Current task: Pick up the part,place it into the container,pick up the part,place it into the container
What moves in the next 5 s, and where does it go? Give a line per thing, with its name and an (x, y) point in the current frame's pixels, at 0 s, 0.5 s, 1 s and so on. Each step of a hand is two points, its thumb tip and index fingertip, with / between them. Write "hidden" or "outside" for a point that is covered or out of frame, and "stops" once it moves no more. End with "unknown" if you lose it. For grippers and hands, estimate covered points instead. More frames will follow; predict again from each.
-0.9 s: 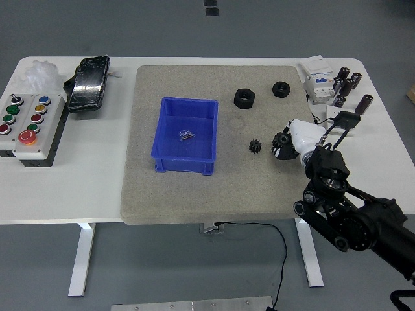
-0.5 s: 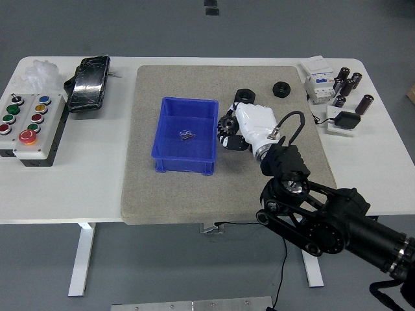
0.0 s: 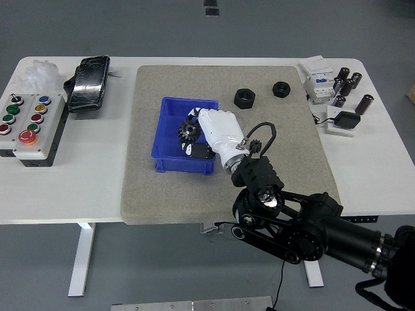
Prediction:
large black gear: (189, 132) (193, 147) (202, 148) (202, 148) (202, 148) (202, 148) hidden hidden (202, 148) stops
small black gear: (255, 146) (255, 146) (255, 146) (255, 146) (254, 147) (249, 133) (213, 131) (183, 145) (176, 154) stops
white and black robot hand: (184, 144)/(189, 119) (193, 148)/(198, 114) (232, 124)/(247, 94) (238, 141)/(250, 116) (246, 150)/(252, 135) (244, 136)/(247, 125) (209, 137)/(210, 124) (198, 134)/(206, 107) (234, 121)/(246, 97) (300, 126)/(298, 118) (352, 139)/(335, 129)

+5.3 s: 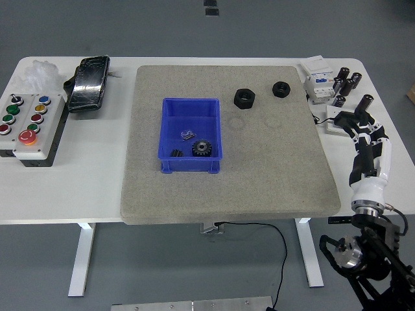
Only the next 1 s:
white and black robot hand: (361, 137)/(341, 123) (352, 133)/(335, 122) (359, 135)/(339, 126)

